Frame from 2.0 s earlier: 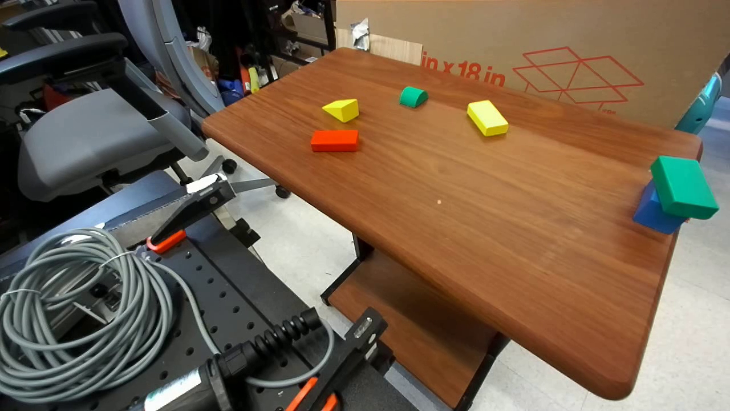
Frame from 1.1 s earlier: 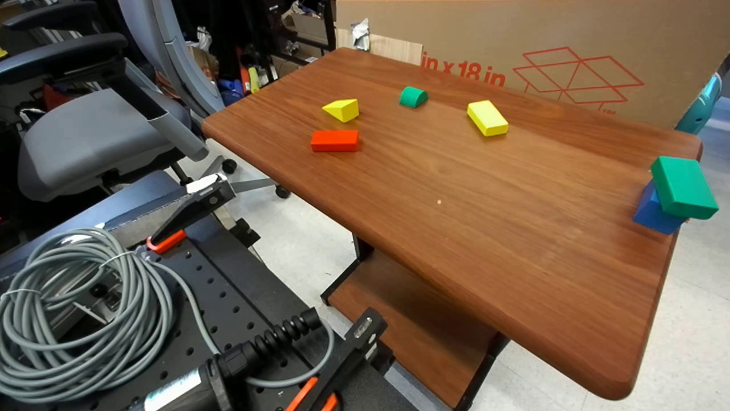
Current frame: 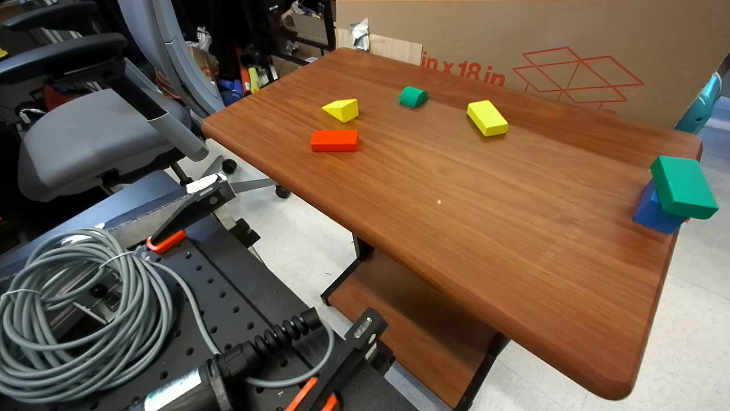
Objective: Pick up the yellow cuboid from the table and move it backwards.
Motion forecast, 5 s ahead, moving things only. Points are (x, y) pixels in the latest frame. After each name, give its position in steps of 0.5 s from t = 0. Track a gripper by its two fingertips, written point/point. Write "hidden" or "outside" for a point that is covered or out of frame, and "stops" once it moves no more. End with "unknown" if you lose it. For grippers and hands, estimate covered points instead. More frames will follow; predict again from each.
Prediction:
yellow cuboid block: (487, 118) (487, 118) (487, 118) (487, 118) (487, 118) (487, 118) (487, 118) (490, 117) (506, 117) (516, 91) (511, 79)
gripper: outside outside outside outside (589, 11)/(505, 43) (556, 63)/(483, 81) (530, 91)/(464, 100) (531, 122)/(469, 127) (522, 124)/(491, 127) (533, 94)/(506, 97) (531, 82)/(497, 84)

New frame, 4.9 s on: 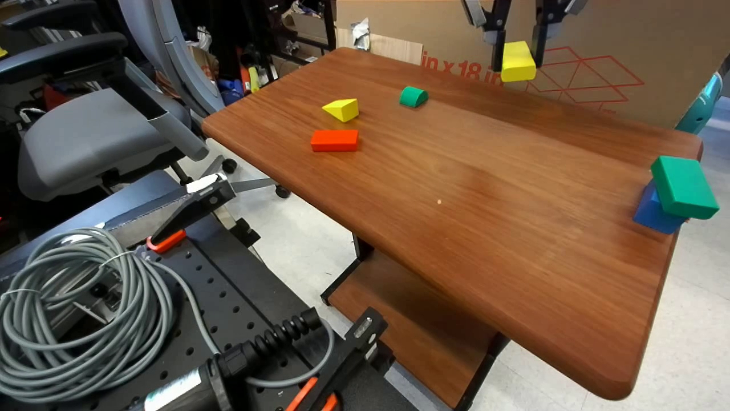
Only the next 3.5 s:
yellow cuboid block: (516, 60) (498, 130) (507, 179) (517, 227) (521, 249) stops
gripper: (533, 70)/(500, 73) (516, 141)/(480, 140) (526, 211)/(487, 208) (542, 261)/(502, 255) (565, 226)/(480, 221) (571, 59)/(460, 83) outside outside

